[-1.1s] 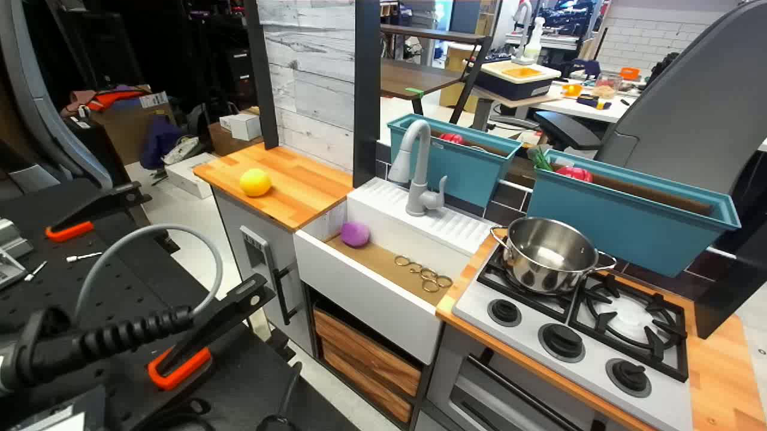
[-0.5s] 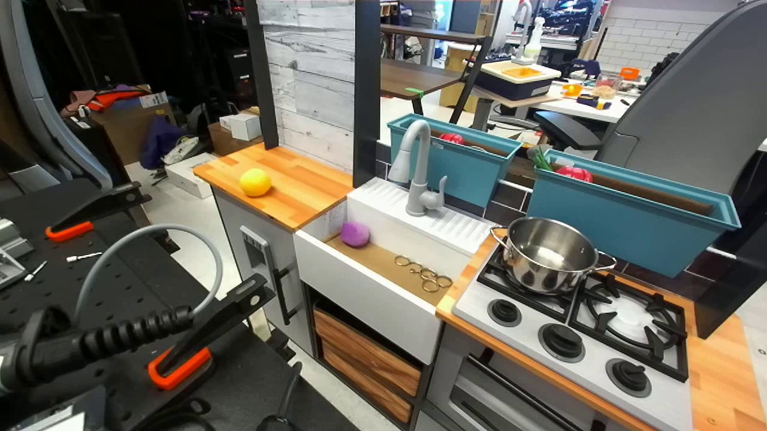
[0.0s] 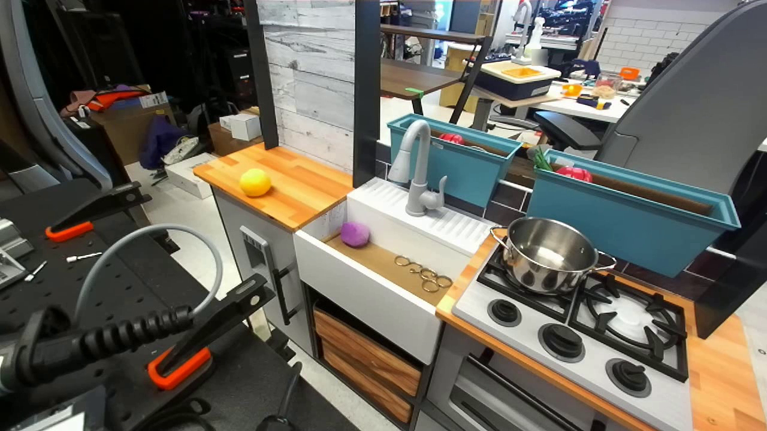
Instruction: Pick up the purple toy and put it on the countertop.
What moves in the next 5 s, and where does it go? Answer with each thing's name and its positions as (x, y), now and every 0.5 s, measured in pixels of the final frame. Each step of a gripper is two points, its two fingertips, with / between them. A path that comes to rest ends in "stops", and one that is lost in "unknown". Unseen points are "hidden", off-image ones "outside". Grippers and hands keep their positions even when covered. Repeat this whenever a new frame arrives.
gripper: outside outside (289, 82)/(267, 65) (348, 169)/(323, 150) (360, 214)/(338, 195) (365, 241)/(348, 218) (367, 252)/(352, 229) (359, 252)/(347, 227) (356, 253)/(347, 227) (354, 244)/(349, 224) (349, 234)/(347, 228)

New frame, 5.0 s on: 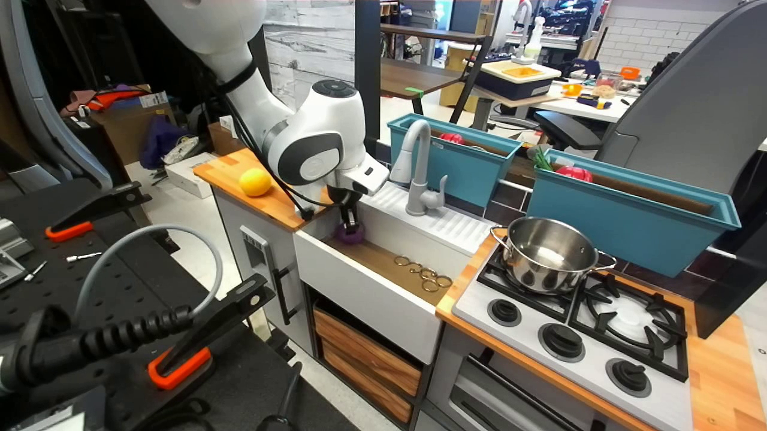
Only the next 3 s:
purple plush toy: (350, 233) (349, 234) (343, 225) (327, 187) (302, 169) (296, 181) (299, 189)
gripper: (349, 234)/(347, 228) (347, 237)/(346, 233) (340, 227)/(339, 224) (318, 149)/(318, 145) (288, 143)/(288, 139) (292, 184)/(292, 180) (299, 191)/(300, 180)

